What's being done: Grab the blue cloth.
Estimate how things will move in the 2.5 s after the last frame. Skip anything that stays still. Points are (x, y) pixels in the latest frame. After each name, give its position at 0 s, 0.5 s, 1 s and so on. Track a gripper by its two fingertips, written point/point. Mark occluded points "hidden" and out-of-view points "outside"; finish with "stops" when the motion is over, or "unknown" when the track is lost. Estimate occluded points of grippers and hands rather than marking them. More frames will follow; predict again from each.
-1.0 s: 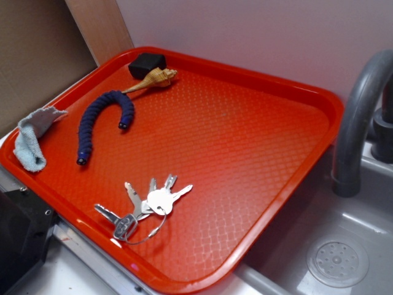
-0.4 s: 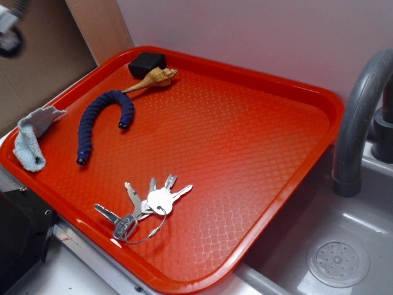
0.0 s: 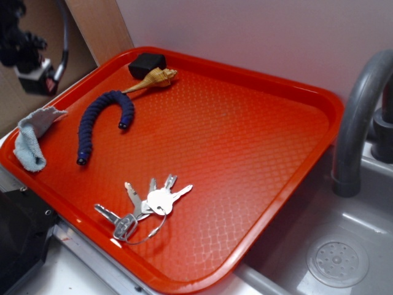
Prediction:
light blue cloth: (34, 136) (34, 136) (34, 137) (33, 140) (23, 133) (4, 112)
robot's right gripper: outside/(39, 83) outside/(43, 122) (1, 112)/(44, 122) (17, 132)/(47, 138) (24, 140)/(37, 143) outside/(8, 100)

